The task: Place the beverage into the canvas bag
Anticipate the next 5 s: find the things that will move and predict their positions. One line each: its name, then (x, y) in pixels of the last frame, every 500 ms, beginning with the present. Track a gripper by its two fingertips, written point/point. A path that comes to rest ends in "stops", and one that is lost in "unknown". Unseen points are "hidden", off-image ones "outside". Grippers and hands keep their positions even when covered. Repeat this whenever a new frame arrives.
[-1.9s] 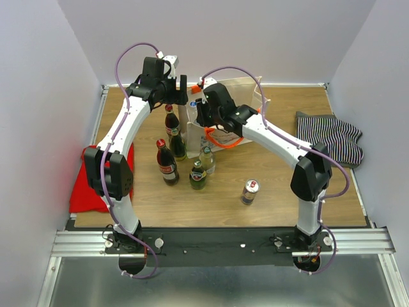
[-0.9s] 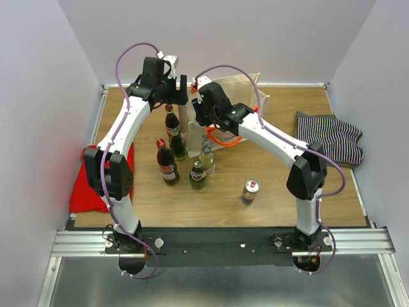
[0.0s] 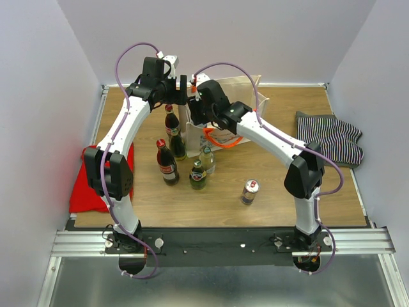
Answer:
robot's left gripper: (168, 97)/(186, 99) (168, 97)/(186, 99) (168, 97)/(187, 99) (169, 94)/(188, 97) (168, 85)/(188, 88) (147, 83)/(168, 82) (136, 91)/(156, 87) (133, 97)/(152, 92) (132, 97)/(152, 91) (133, 99)/(152, 93) (132, 101)/(152, 96)
robot's right gripper: (191, 118)/(202, 113) (191, 116)/(203, 111) (194, 101)/(208, 97) (209, 93)/(225, 88) (201, 112)/(215, 104) (165, 134)/(178, 121) (156, 150)/(166, 136) (154, 151)/(164, 137) (157, 147)/(166, 136) (156, 151)/(164, 140) (158, 148)/(161, 144)

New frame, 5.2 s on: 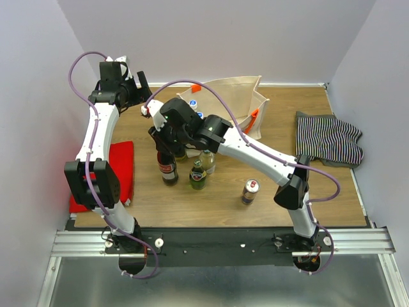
cola bottle with red and white label: (166, 164) (169, 165) (167, 155) (164, 140) (174, 124) (189, 108) (204, 96) (221, 87) (241, 81) (240, 83) (239, 86)
robot's left gripper: (133, 101)/(152, 96) (134, 100)/(153, 95) (135, 100)/(154, 95) (136, 100)/(155, 95) (138, 98)/(156, 93) (139, 98)/(157, 93) (151, 95)/(169, 93) (163, 85)/(182, 87) (175, 88)/(193, 92) (175, 94)/(193, 98) (177, 97)/(192, 100)
robot's right gripper: (158, 149)/(161, 144) (158, 152)/(161, 147) (160, 145)/(163, 139) (157, 130)/(161, 123) (160, 114)/(165, 107) (169, 90)/(175, 83) (185, 68)/(193, 61) (204, 56)/(212, 51) (230, 48)/(239, 45) (233, 46)/(242, 43) (232, 50)/(240, 47)

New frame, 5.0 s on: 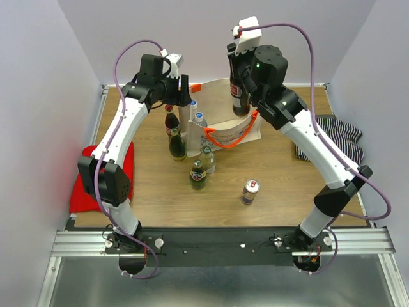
cola bottle with red and white label: (239, 86) (231, 91) (223, 103) (217, 112) (214, 116) (213, 118) stops
robot's right gripper: (230, 51)/(238, 48) (224, 56)/(231, 53) (213, 79)/(219, 76) (210, 84)/(216, 81) (209, 89)/(215, 86) (205, 92)/(211, 89) (206, 97)/(212, 95) (206, 101)/(211, 98) (205, 101)/(211, 99) (206, 101)/(212, 99) (202, 103)/(214, 99)

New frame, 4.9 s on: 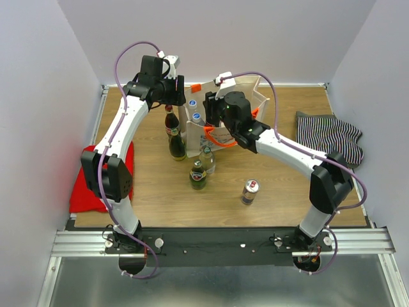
robot's left gripper: (172, 99)/(185, 101) (172, 99)/(186, 101) (171, 98)/(187, 100) (171, 97)/(189, 99) (162, 88)/(181, 89) (143, 91)/(164, 89) (134, 97)/(154, 94) (133, 100)/(153, 95) (130, 102)/(150, 97) stops
robot's right gripper: (203, 102)/(214, 99) (202, 100)/(215, 96) (202, 87)/(216, 82) (204, 82)/(219, 76) (197, 77)/(212, 68) (178, 91)/(191, 80) (164, 103)/(176, 92) (159, 108)/(170, 98) (157, 115)/(168, 105) (157, 115)/(167, 105) (160, 112)/(171, 102)

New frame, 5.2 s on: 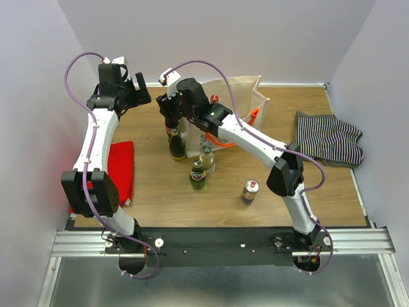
cola bottle with red label: (172, 125) (172, 125) (171, 125) (171, 125) (171, 124) (170, 120) (169, 111) (169, 96) (173, 87) (178, 75) (197, 63)
robot's left gripper: (129, 102)/(149, 97) (129, 103)/(149, 98) (129, 104)/(150, 99) (130, 104)/(150, 99) (130, 103)/(150, 98) (131, 105)/(151, 99) (131, 104)/(151, 99) (131, 104)/(151, 99) (133, 104)/(152, 99) (137, 104)/(156, 99) (162, 91)/(182, 91)
robot's right gripper: (160, 112)/(171, 103) (161, 114)/(170, 107) (163, 113)/(168, 109) (163, 112)/(168, 109) (165, 111)/(169, 108) (163, 102)/(167, 98) (161, 92)/(166, 89) (165, 75)/(170, 71) (168, 65)/(173, 61) (172, 51)/(178, 47) (190, 29)/(198, 25)

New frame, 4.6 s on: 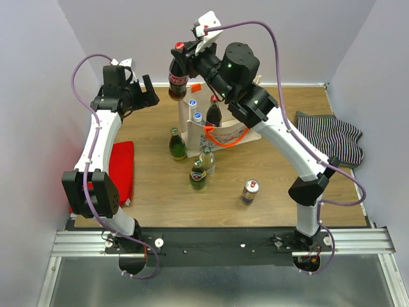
cola bottle with red label: (178, 73) (199, 61) (214, 58) (217, 61) (221, 64) (219, 66) (215, 72) (207, 82) (206, 88) (207, 94) (207, 99)
robot's left gripper: (139, 103)/(158, 99) (166, 89)/(186, 90) (182, 94)/(201, 96) (177, 98)/(196, 99) (180, 104)/(191, 104) (183, 104)/(188, 104) stops
robot's right gripper: (173, 49)/(179, 44) (193, 28)/(200, 24) (211, 29)/(218, 26) (226, 27)/(234, 25) (219, 32)/(226, 30) (215, 36)/(222, 33) (211, 42)/(217, 40) (203, 56)/(209, 53) (201, 62)/(206, 60) (202, 70)/(207, 67) (202, 80)/(207, 78)

